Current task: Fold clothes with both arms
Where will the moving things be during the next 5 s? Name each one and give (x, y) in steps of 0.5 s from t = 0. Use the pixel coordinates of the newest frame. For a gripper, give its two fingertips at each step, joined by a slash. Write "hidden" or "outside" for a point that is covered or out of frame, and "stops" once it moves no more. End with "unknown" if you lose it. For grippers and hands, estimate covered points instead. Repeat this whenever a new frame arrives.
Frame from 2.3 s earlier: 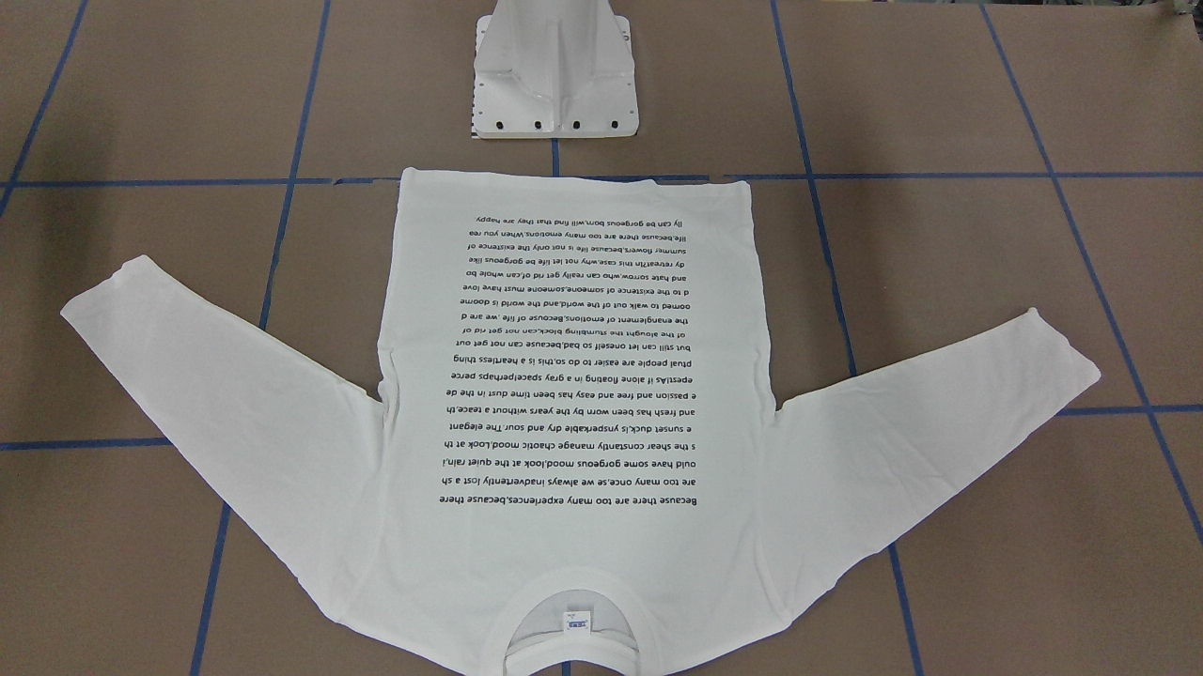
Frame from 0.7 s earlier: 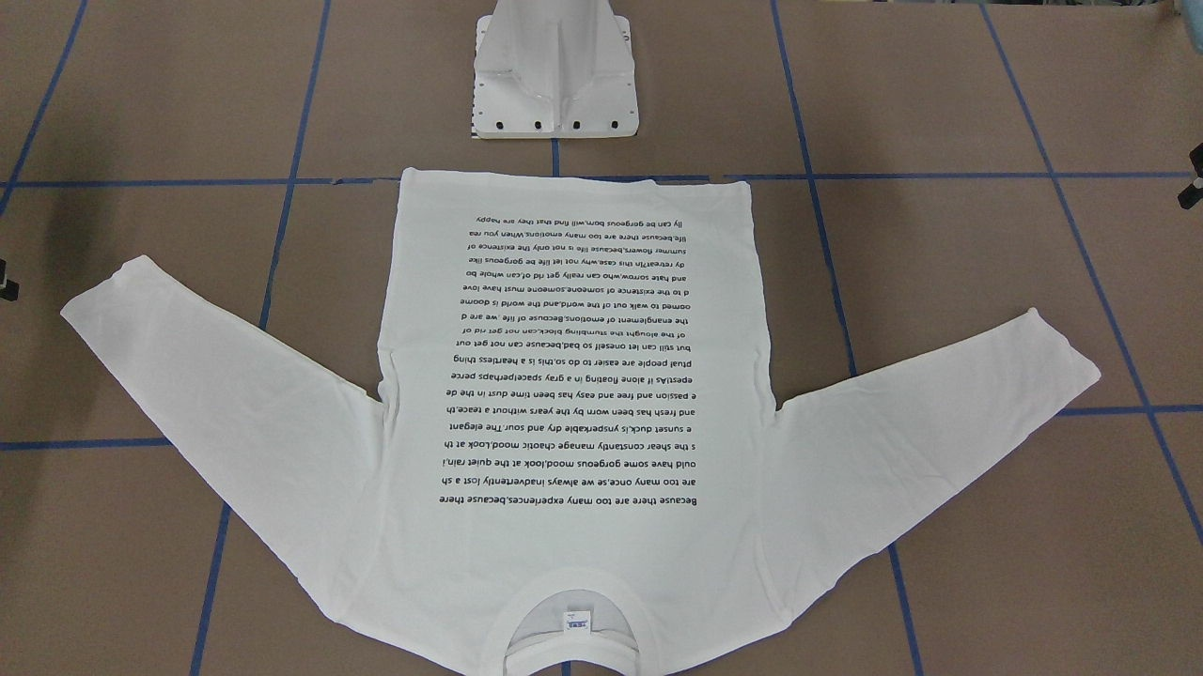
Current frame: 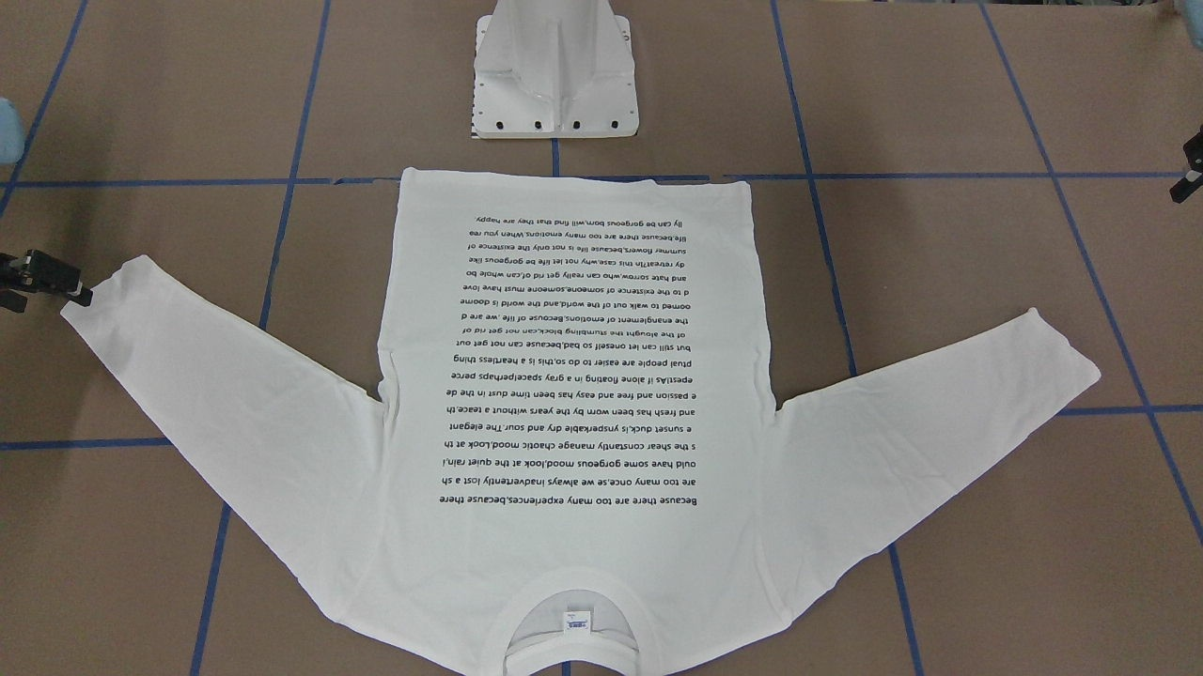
white long-sleeve shirt: (579, 434) (579, 434) (579, 434) (579, 434) (579, 434) (580, 434) (582, 434) (586, 434) (601, 436) (614, 437) (621, 435)
robot's right gripper: (88, 300)/(29, 304) (83, 303)/(29, 299) (84, 308)/(51, 303) (87, 309)/(56, 305) (89, 310)/(60, 306) (85, 310)/(70, 308) (84, 307)/(84, 307) (165, 307)/(164, 306) (363, 356)/(362, 356) (582, 387)/(581, 387) (713, 371)/(712, 371)

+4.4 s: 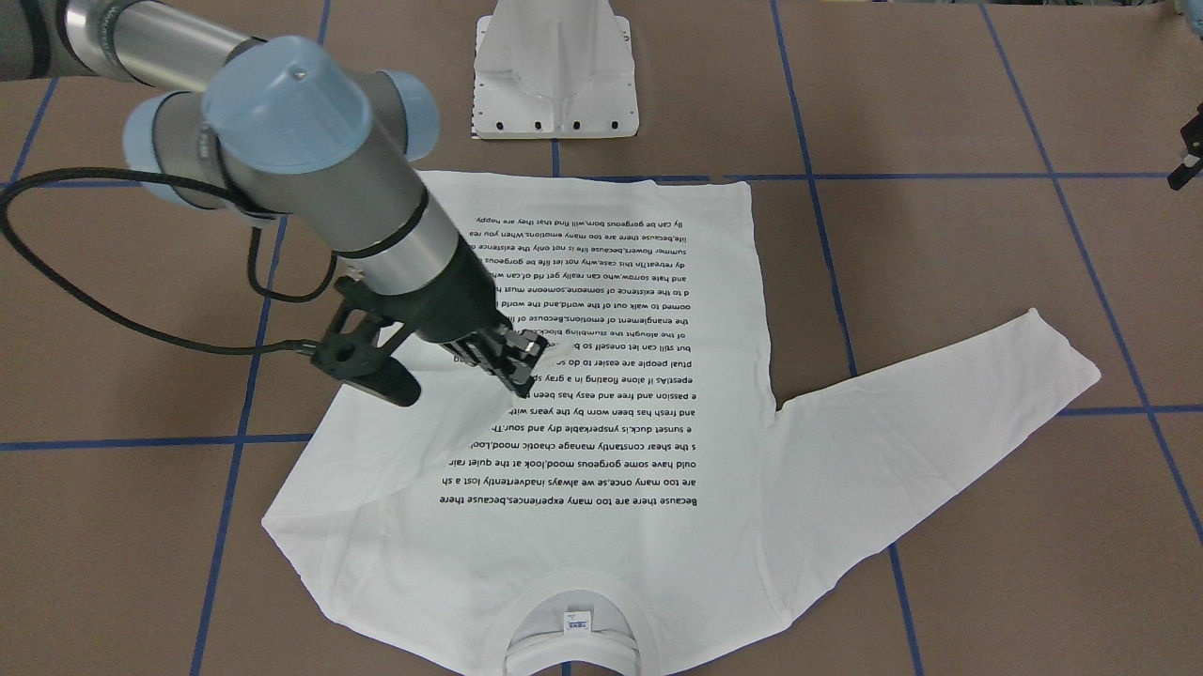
robot's left gripper: outside/(1174, 187) outside/(1174, 188) outside/(1174, 188) outside/(1173, 187) outside/(1173, 188) outside/(1173, 188) outside/(1175, 212) (1169, 317)/(1104, 301) (1116, 360)/(1058, 350) (1111, 362)/(1060, 354) (1105, 363)/(1060, 355)
robot's right gripper: (530, 389)/(529, 389) (701, 376)/(700, 375) (750, 359)/(748, 359) (756, 368)/(755, 368) (767, 392)/(765, 392) (798, 410)/(764, 408) (825, 397)/(746, 389) (619, 383)/(557, 366) (467, 363)/(412, 348) (446, 357)/(391, 344) (444, 357)/(389, 343)

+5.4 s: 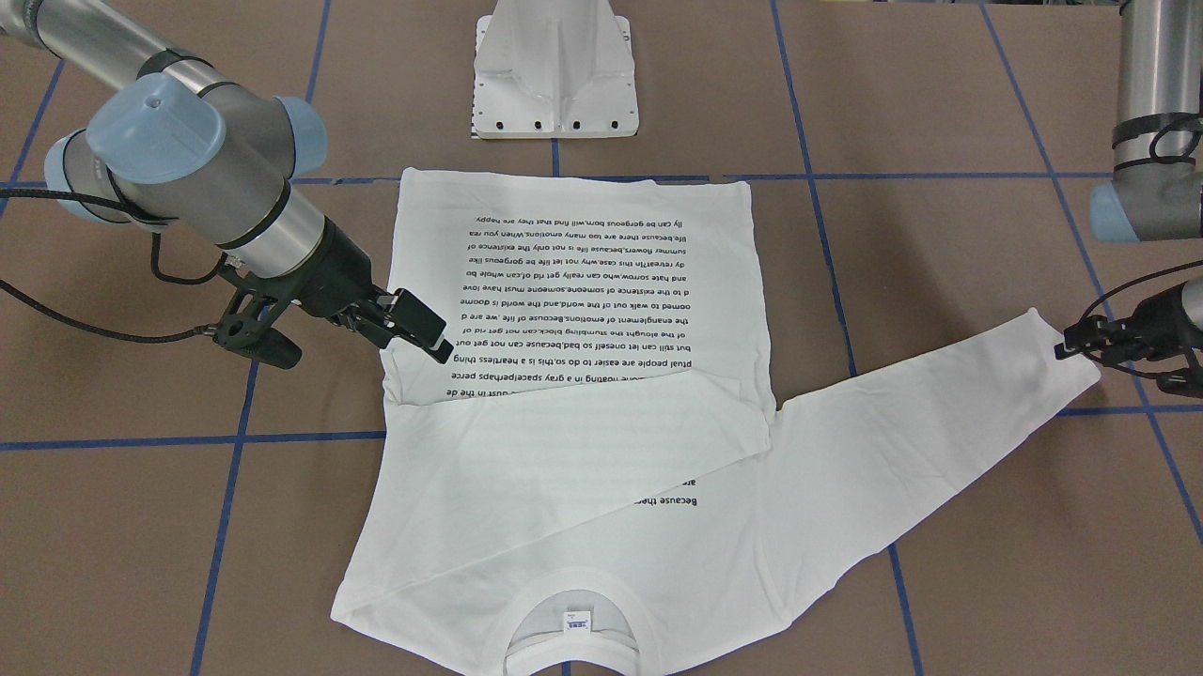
white long-sleeve shirt: (626, 434) (626, 434) (626, 434) (619, 434) (610, 434) (599, 433) (585, 431) (571, 428) stops
robot's left gripper: (1102, 361)/(1057, 354) (1097, 361)/(1059, 355) (1090, 360)/(1063, 356) (1065, 363)/(1064, 363) (969, 344)/(968, 344) (678, 300)/(677, 300) (468, 323)/(467, 323) (420, 325)/(420, 325) (418, 325)/(408, 323) (443, 325)/(381, 310) (520, 330)/(460, 317)
robot's right gripper: (445, 357)/(390, 343) (446, 355)/(391, 342) (446, 352)/(392, 340) (443, 352)/(389, 339) (406, 347)/(354, 335) (321, 347)/(267, 340) (228, 337)/(170, 335) (197, 332)/(139, 331) (192, 332)/(134, 331) (199, 333)/(142, 331) (311, 299)/(258, 293)

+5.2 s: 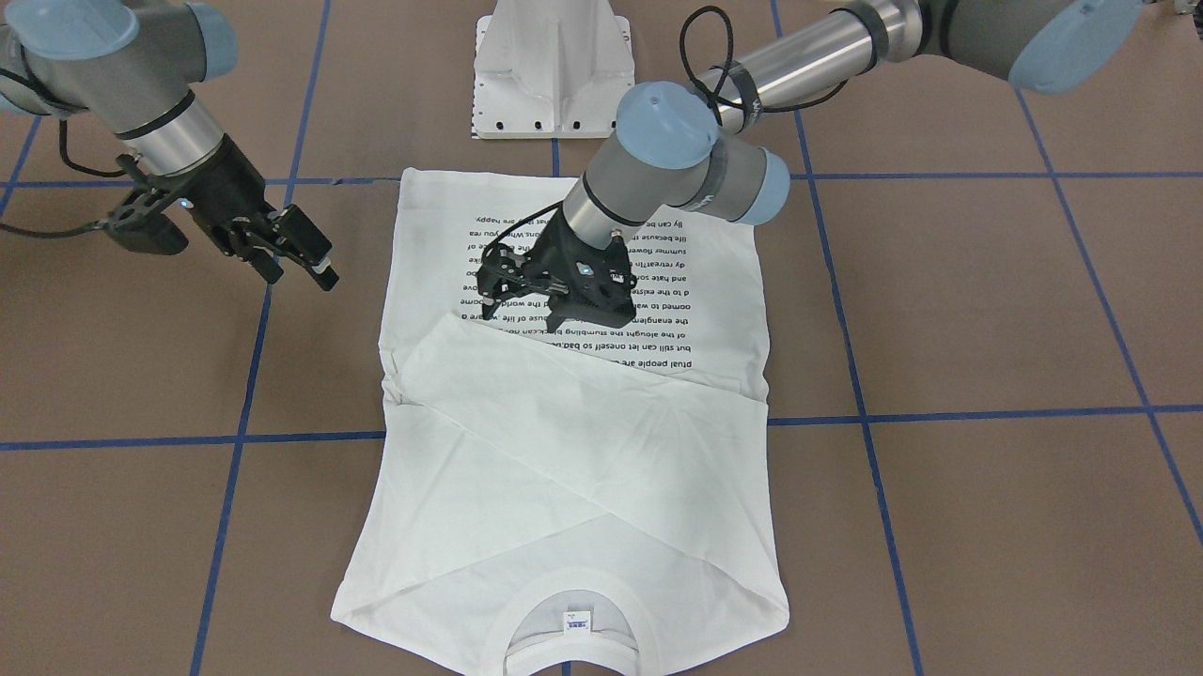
robot's left gripper: (585, 323)/(526, 307) (694, 291)/(637, 273) (714, 284)/(657, 266) (715, 282)/(658, 264) (716, 282)/(658, 264) (719, 283)/(661, 265) (722, 274)/(665, 260) (747, 207)/(697, 208) (758, 177)/(716, 185) (754, 180)/(718, 188) (746, 185)/(723, 190)
robot's right gripper: (357, 265)/(309, 257) (430, 183)/(383, 166) (448, 151)/(409, 129) (435, 167)/(401, 146) (425, 183)/(394, 162) (415, 178)/(408, 174) (413, 173)/(412, 173) stops

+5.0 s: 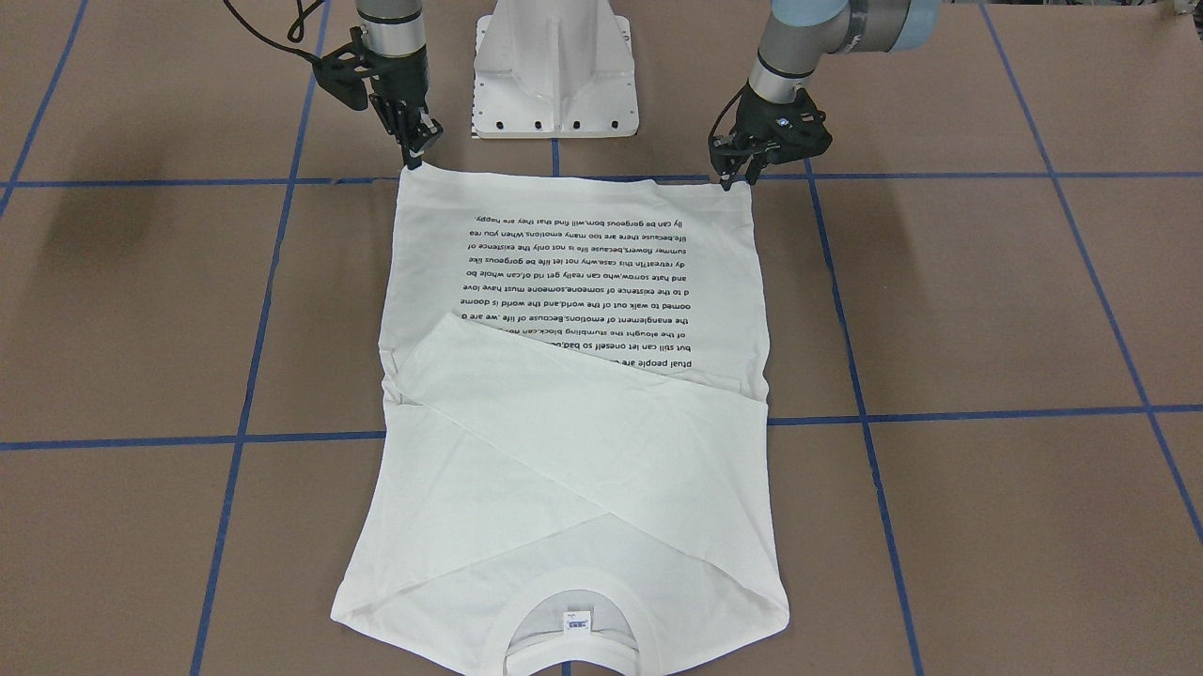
white long-sleeve shirt: (570, 428) (570, 428) (569, 425) (566, 410) (556, 373) (557, 401) (558, 429) (559, 450) (560, 464) stops
robot's left gripper: (746, 185)/(723, 190) (747, 187)/(730, 191) (736, 185)/(735, 185) (710, 152)/(710, 152) (687, 107)/(687, 107) (696, 122)/(695, 122) (710, 253)/(710, 253) (760, 418)/(760, 418) (783, 517)/(783, 517) (784, 542)/(784, 542) (781, 552)/(780, 552)
robot's right gripper: (414, 167)/(414, 166) (413, 168)/(412, 167) (413, 168)/(412, 167) (406, 149)/(406, 148) (382, 108)/(381, 107) (379, 123)/(378, 122) (373, 246)/(371, 246) (339, 401)/(338, 400) (330, 510)/(328, 509) (320, 532)/(318, 531) (324, 534)/(322, 533)

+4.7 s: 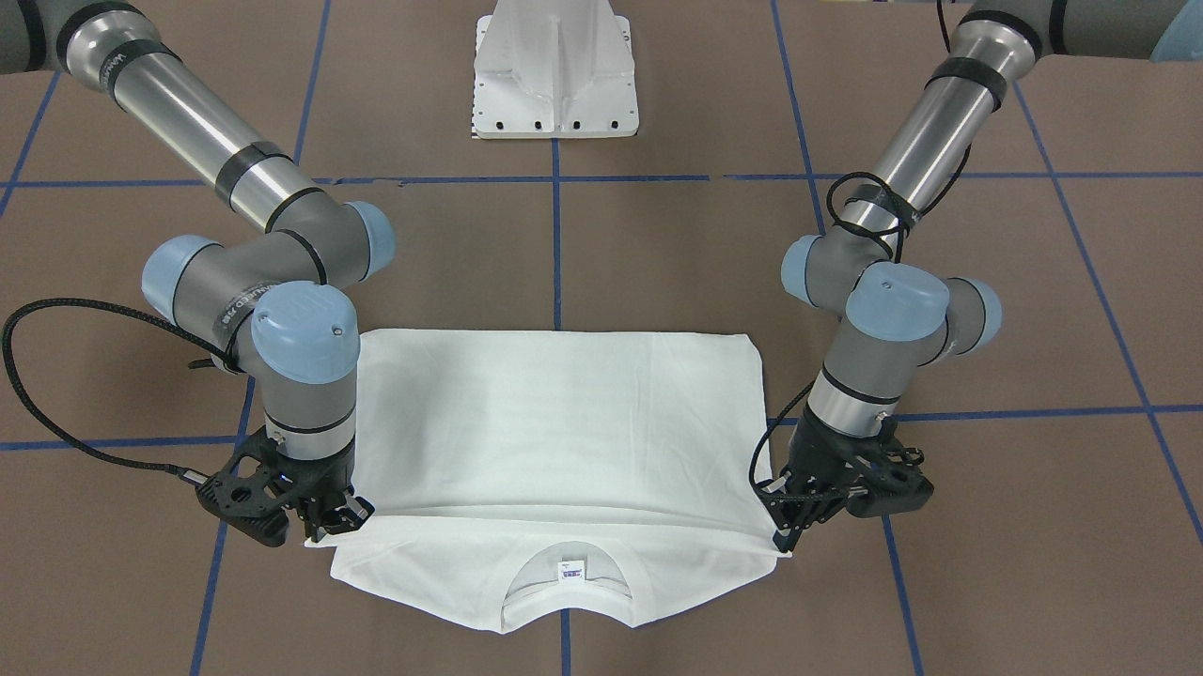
white long-sleeve shirt: (558, 473) (557, 473) (556, 473) (555, 473) (554, 473) (554, 473) (554, 473) (550, 465) (540, 449) (524, 421) (488, 349)
robot's left gripper: (782, 549)/(781, 549) (785, 551)/(778, 553) (813, 547)/(784, 550) (808, 539)/(774, 541) (812, 528)/(775, 528) (814, 528)/(777, 528) (821, 527)/(784, 527) (823, 526)/(786, 527) (823, 526)/(786, 527) (793, 492)/(756, 488) (784, 354)/(746, 341)
robot's right gripper: (318, 533)/(317, 532) (331, 539)/(321, 533) (345, 545)/(317, 528) (345, 450)/(316, 429) (364, 378)/(332, 353) (374, 368)/(344, 342) (375, 357)/(346, 330) (375, 349)/(356, 331) (378, 322)/(377, 321) (372, 227)/(371, 226) (394, 111)/(393, 110)

